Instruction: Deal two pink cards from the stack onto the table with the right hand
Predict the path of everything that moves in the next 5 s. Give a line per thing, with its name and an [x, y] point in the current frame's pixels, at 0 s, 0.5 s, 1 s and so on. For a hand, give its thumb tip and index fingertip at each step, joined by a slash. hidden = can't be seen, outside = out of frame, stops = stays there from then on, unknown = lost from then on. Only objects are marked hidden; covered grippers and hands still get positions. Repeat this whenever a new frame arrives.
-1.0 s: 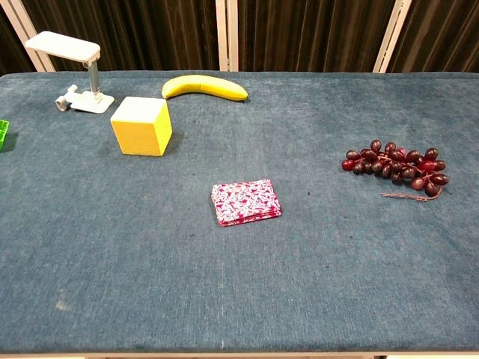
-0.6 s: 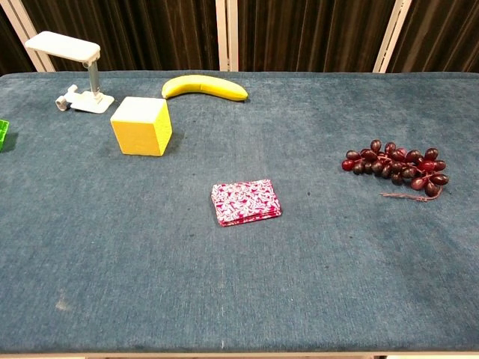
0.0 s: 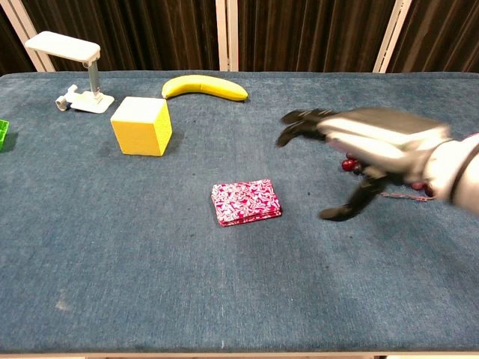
pink patterned card: [245, 200] [245, 200] [243, 198] [243, 197] [242, 190] [285, 145] [302, 136] [303, 142] stops
right robot hand: [320, 215]/[279, 144] [257, 226]/[231, 178] [254, 217]/[233, 178] [251, 215]/[233, 179] [251, 207]/[236, 174] [292, 160]/[280, 131] [308, 148]/[296, 121] [301, 162]/[282, 128] [277, 188]/[250, 151] [258, 210]/[232, 175] [255, 210]/[232, 178]

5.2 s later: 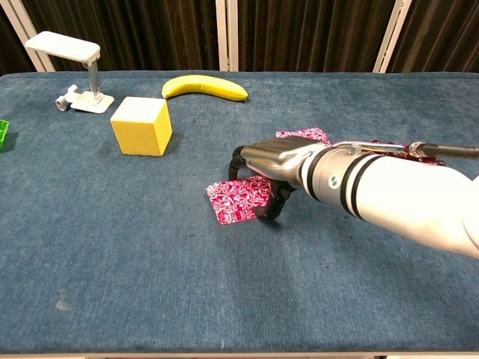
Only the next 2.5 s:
pink patterned card: [242, 196] [249, 182] [311, 191] [376, 207] [374, 211] [374, 211]
right robot hand: [254, 210]/[232, 179] [259, 196]/[236, 165] [322, 203]/[297, 173] [393, 213]/[364, 180] [414, 196]/[371, 137] outside

